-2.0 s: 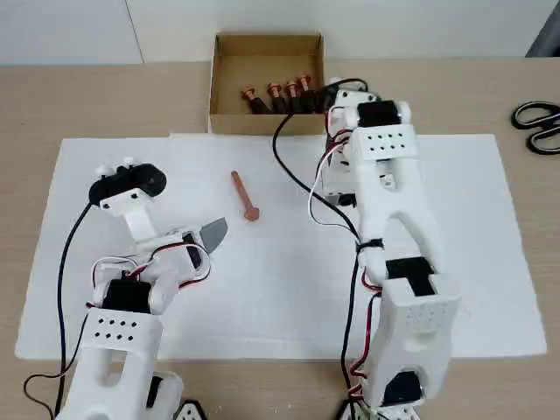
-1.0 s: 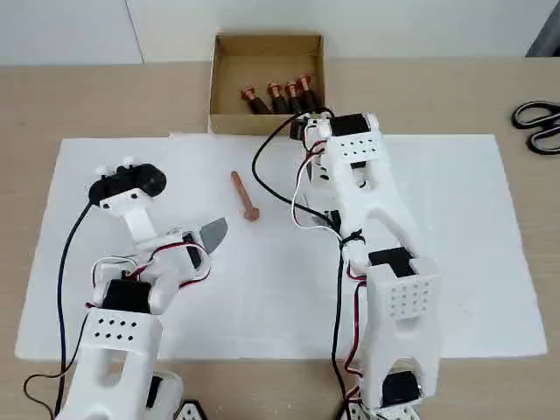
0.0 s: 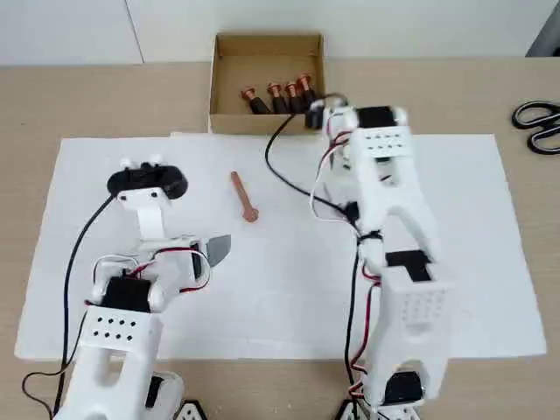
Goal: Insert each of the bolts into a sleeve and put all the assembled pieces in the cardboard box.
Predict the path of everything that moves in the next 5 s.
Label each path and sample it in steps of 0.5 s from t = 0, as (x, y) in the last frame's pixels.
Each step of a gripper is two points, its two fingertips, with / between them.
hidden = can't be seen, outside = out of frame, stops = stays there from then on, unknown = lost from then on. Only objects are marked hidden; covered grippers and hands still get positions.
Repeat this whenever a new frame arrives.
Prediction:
copper bolt: (245, 196) (245, 196) (245, 196) (245, 196) (245, 196) (227, 199) (193, 171) (202, 196) (211, 207) (222, 210) (222, 207)
black sleeve: (352, 205) (379, 172) (377, 180) stops
left gripper: (173, 240)/(230, 235) (172, 221)/(232, 219) (191, 227)/(240, 223) (208, 219)/(246, 212) (224, 211)/(252, 200) (223, 209)/(236, 204) (185, 178)/(200, 179) (193, 196)/(200, 204) (203, 202)/(203, 215) (213, 204)/(213, 217) (207, 178)/(209, 194)
right gripper: (340, 207)/(361, 201) (367, 172)/(389, 168) (366, 180)/(388, 177) stops

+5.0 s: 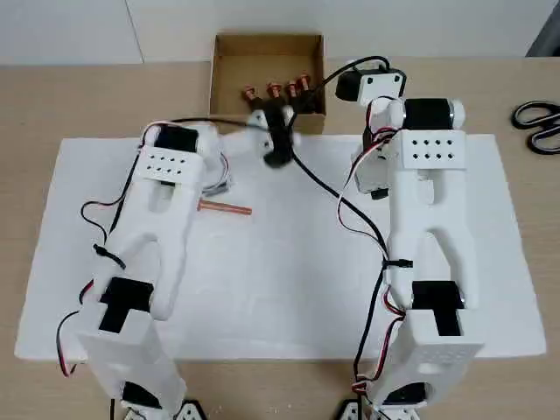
copper bolt: (222, 207) (222, 207) (222, 207) (223, 209) (218, 217) (211, 195) (210, 213) (215, 210) (225, 185) (242, 182) (260, 180)
black sleeve: (377, 182) (367, 186) (361, 187) (358, 187) (358, 187) (363, 185) (386, 173) (387, 175) (368, 187) hidden hidden
left gripper: (207, 178)/(209, 194) (159, 181)/(179, 166) (181, 209)/(200, 189) (194, 221)/(211, 201) (199, 215)/(210, 203) (195, 186)/(209, 177) (198, 197)/(213, 193) (206, 190)/(221, 189) (212, 164)/(228, 162) (225, 160)/(244, 157) (243, 161)/(261, 157)
right gripper: (366, 182)/(388, 178) (356, 188)/(378, 184) (350, 189)/(371, 184) (347, 189)/(368, 184) (347, 189)/(368, 184) (351, 187)/(373, 181) (371, 175)/(398, 170) (372, 176)/(399, 170) (338, 194)/(361, 187) (311, 215)/(332, 206) (295, 242)/(316, 233)

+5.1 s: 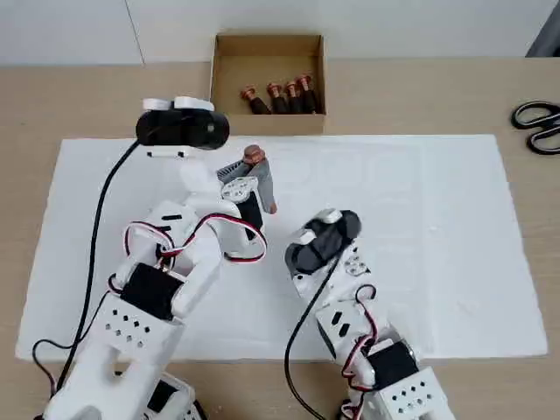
copper bolt: (263, 179) (283, 192) (295, 197) (306, 202) (305, 213) (307, 225) (309, 231) (311, 238) (314, 240) (317, 242) (318, 243)
black sleeve: hidden (309, 242) (310, 243) (311, 244) (311, 246) (311, 246) (311, 246) (312, 247) (315, 248) (318, 249) (319, 250)
left gripper: (245, 160)/(263, 157) (268, 171)/(286, 168) (280, 176)/(299, 174) (292, 180)/(312, 180) (292, 191)/(312, 193) (296, 203)/(314, 207) (294, 210)/(315, 216) (291, 216)/(315, 224) (247, 208)/(279, 212) (203, 199)/(244, 200) (174, 196)/(220, 194)
right gripper: (291, 248)/(312, 239) (294, 234)/(317, 228) (297, 236)/(318, 229) (299, 238)/(319, 230) (299, 240)/(319, 232) (299, 240)/(319, 232) (300, 240)/(320, 232) (300, 240)/(320, 232) (302, 236)/(323, 230) (303, 233)/(326, 228) (290, 193)/(312, 188)

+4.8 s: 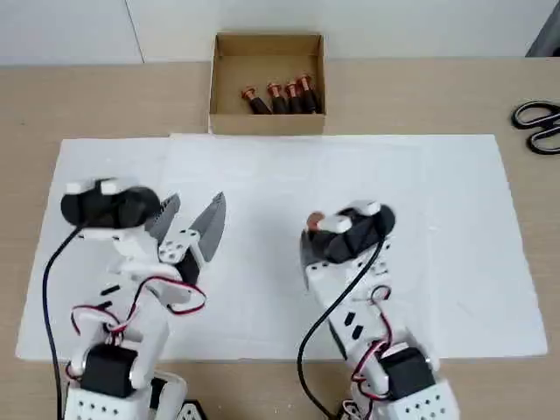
copper bolt: (318, 243) hidden hidden hidden hidden hidden (229, 103) stops
black sleeve: (319, 250) hidden hidden hidden hidden hidden (233, 111) stops
left gripper: (177, 194)/(222, 192) (171, 200)/(216, 197) (164, 205)/(209, 201) (154, 209)/(196, 204) (154, 209)/(196, 204) (156, 213)/(197, 207) (157, 214)/(198, 208) (157, 215)/(198, 208) (159, 220)/(200, 214) (163, 228)/(203, 222) (164, 231)/(204, 224)
right gripper: (304, 231)/(327, 227) (269, 136)/(288, 131) (238, 62)/(255, 57) (226, 81)/(243, 76) (222, 93)/(244, 86) (219, 80)/(253, 75) (237, 64)/(271, 58) (278, 30)/(321, 23) (352, 33)/(409, 24) (375, 147)/(431, 133) (378, 227)/(429, 218)

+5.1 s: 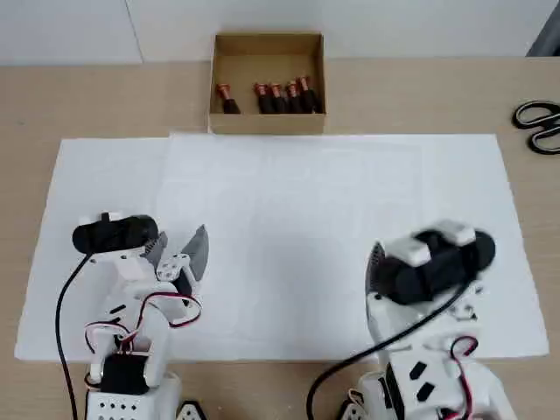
left gripper: (165, 231)/(204, 224) (162, 238)/(200, 230) (147, 240)/(185, 230) (148, 244)/(185, 234) (151, 262)/(188, 251) (152, 270)/(190, 259) stops
right gripper: (378, 242)/(429, 234) (375, 258)/(426, 250) (368, 278)/(417, 279) (361, 294)/(409, 293) stops

